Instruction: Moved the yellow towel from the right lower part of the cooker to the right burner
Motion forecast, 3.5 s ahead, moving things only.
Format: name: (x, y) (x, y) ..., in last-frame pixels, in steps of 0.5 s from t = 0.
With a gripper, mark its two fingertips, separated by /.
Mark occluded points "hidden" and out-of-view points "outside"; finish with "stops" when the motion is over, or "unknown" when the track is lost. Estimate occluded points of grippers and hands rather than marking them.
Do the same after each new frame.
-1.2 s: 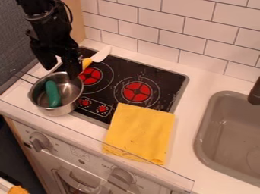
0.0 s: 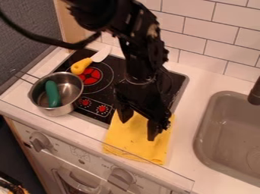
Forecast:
yellow towel: (139, 133) (140, 133) (151, 111) (151, 109) (152, 107) (153, 105) (155, 100) (157, 96)
black robot gripper: (124, 121)/(151, 140) (129, 126)/(154, 142) (142, 103)/(166, 117) (142, 91)/(166, 103) (142, 79)/(167, 89) (139, 76)/(164, 86) (143, 86)/(166, 98) (150, 90)/(172, 102)

